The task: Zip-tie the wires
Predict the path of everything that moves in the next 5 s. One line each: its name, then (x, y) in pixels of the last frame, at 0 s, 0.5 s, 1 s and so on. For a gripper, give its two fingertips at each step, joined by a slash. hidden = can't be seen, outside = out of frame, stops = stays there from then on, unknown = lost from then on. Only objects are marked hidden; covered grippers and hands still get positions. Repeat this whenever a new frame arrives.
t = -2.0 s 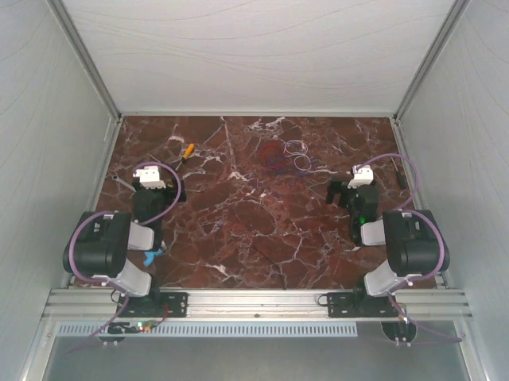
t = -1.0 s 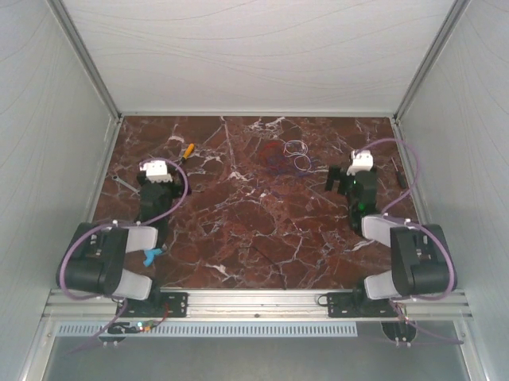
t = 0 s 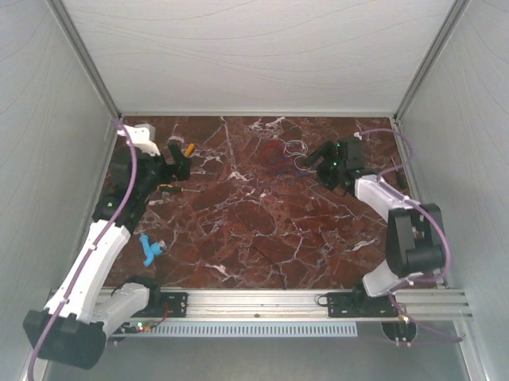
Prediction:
purple wire: (291, 168) (291, 168) (291, 168) (291, 168) (291, 168) (291, 168) (291, 168) (291, 168) (289, 162) (281, 149) (264, 134)
robot's left gripper: (162, 163)/(190, 160) (179, 178)/(205, 180) (181, 179)/(206, 183) (182, 179)/(206, 183) (182, 180)/(207, 184) (183, 181)/(208, 184) (184, 181)/(208, 185) (184, 181)/(208, 185) (184, 181)/(208, 185) (185, 182)/(209, 186) (201, 171)/(220, 180)
robot's right gripper: (301, 163)/(315, 179) (295, 172)/(303, 183) (299, 176)/(300, 178) (301, 173)/(302, 174) (297, 167)/(310, 178) (300, 190)/(315, 195) (304, 186)/(311, 188) (309, 184)/(310, 185) (312, 145)/(313, 146) (297, 106)/(299, 106) (269, 105)/(270, 104)

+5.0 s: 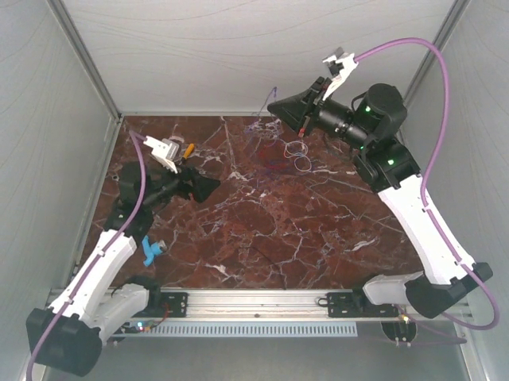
purple wire: (264, 133) (252, 153) (256, 162) (261, 169) (261, 169) (268, 148) (290, 154) (280, 157) (232, 148) (180, 140) (227, 159)
robot's left gripper: (200, 172)/(220, 181) (207, 164)/(220, 188) (218, 161)/(228, 186) (233, 157)/(236, 184) (242, 160)/(244, 182) (232, 168)/(232, 168) (208, 159)/(226, 183) (219, 164)/(232, 193) (169, 162)/(199, 175) (118, 174)/(154, 169) (138, 170)/(172, 171)
robot's right gripper: (269, 105)/(270, 104) (263, 136)/(264, 134) (259, 158)/(259, 156) (256, 164)/(256, 162) (255, 164)/(256, 162) (274, 135)/(275, 133) (289, 127)/(290, 126) (271, 141)/(272, 140) (225, 143)/(225, 141) (174, 136)/(175, 134) (260, 169)/(261, 168)

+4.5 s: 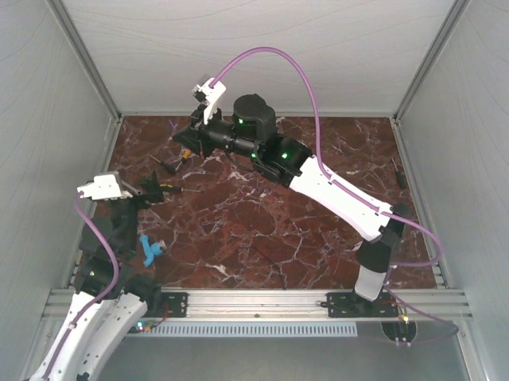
purple wire: (178, 140) (229, 159) (279, 179) (280, 191) (279, 197) (281, 200) (271, 200) (269, 208) (268, 212) stops
robot's left gripper: (118, 174)/(154, 169) (139, 170)/(173, 171) (190, 183)/(215, 187) (224, 204)/(240, 205) (241, 198)/(253, 202) (254, 205)/(254, 205) (211, 188)/(212, 188) (195, 202)/(196, 202) (194, 213)/(198, 212) (181, 214)/(205, 202) (172, 197)/(197, 184)
robot's right gripper: (174, 136)/(175, 134) (261, 169)/(263, 169) (296, 193)/(297, 193) (305, 204)/(306, 204) (308, 212)/(309, 212) (309, 211)/(311, 211) (326, 211)/(327, 211) (324, 229)/(325, 230) (314, 225)/(328, 232) (313, 211)/(334, 221) (306, 198)/(327, 206)

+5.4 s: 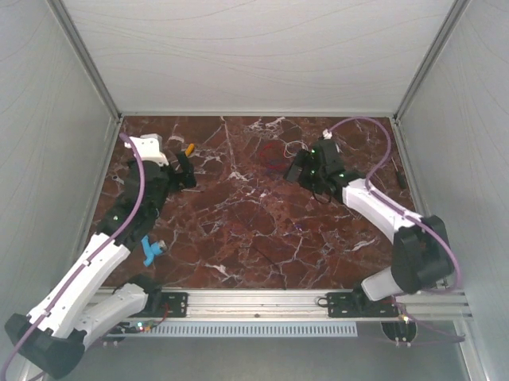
blue wire: (280, 166) (280, 166) (280, 166) (280, 165) (280, 156) (280, 129) (277, 90) (274, 69) (276, 70) (282, 76) (283, 74)
red wire: (273, 154) (273, 154) (273, 154) (273, 154) (273, 154) (271, 154) (263, 156) (258, 155) stops
white wire: (297, 154) (297, 154) (297, 154) (297, 154) (297, 154) (295, 154) (283, 153) (276, 165) stops
robot's left gripper: (160, 168)/(192, 165) (167, 179)/(198, 184) (178, 179)/(206, 188) (179, 180)/(208, 189) (179, 180)/(208, 189) (180, 180)/(209, 189) (186, 181)/(213, 192) (201, 184)/(224, 200) (233, 149)/(251, 163) (250, 121)/(264, 129) (270, 121)/(280, 129)
robot's right gripper: (285, 177)/(303, 185) (276, 171)/(287, 177) (276, 171)/(282, 175) (283, 170)/(285, 171) (286, 159)/(287, 159) (281, 114)/(282, 114) (273, 74)/(275, 75) (273, 39)/(275, 39) (272, 47)/(273, 46) (279, 54)/(281, 54) (280, 53)/(281, 53)

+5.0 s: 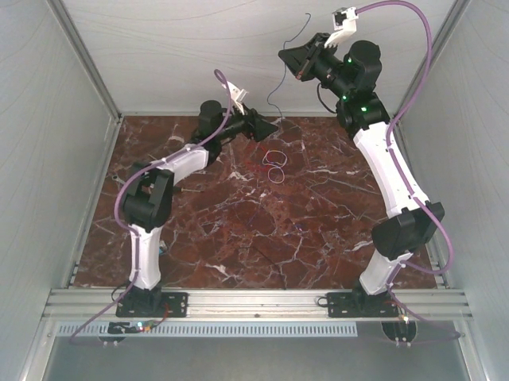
blue wire: (282, 75) (285, 73) (294, 67) (307, 71) (315, 103) (307, 115) (306, 118) (295, 154) (278, 189) (272, 201) (268, 207)
robot's left gripper: (268, 120)/(279, 128) (283, 136)/(285, 137) (278, 135)/(281, 137) (253, 131)/(266, 143) (245, 139)/(255, 157) (263, 144)/(271, 164) (277, 155)/(277, 155) (255, 161)/(256, 162) (232, 195)/(233, 195) (238, 192)/(238, 192) (232, 201)/(233, 201)
robot's right gripper: (280, 53)/(281, 53) (284, 48)/(285, 48) (308, 15)/(309, 15) (307, 55)/(309, 55) (314, 88)/(315, 87) (305, 105)/(306, 104) (306, 107)/(307, 106) (316, 134)/(317, 133) (305, 183)/(307, 183) (304, 192)/(306, 192) (301, 203)/(302, 203)

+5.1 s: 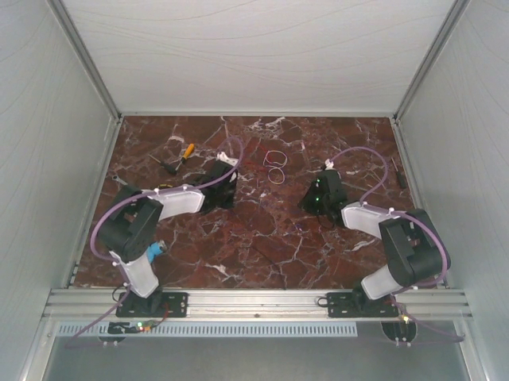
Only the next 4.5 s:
robot's left gripper: (230, 202)/(230, 202) (208, 211)/(209, 211) (220, 203)/(221, 203) (230, 203)/(230, 203) (221, 199)/(230, 200) (207, 197)/(233, 200) (209, 170)/(235, 170) (243, 158)/(255, 160) (254, 163)/(262, 165) (257, 167)/(264, 169)
robot's right gripper: (298, 205)/(300, 206) (279, 215)/(280, 215) (287, 202)/(288, 202) (294, 197)/(296, 198) (290, 200)/(298, 202) (287, 188)/(308, 195) (293, 185)/(315, 191) stops

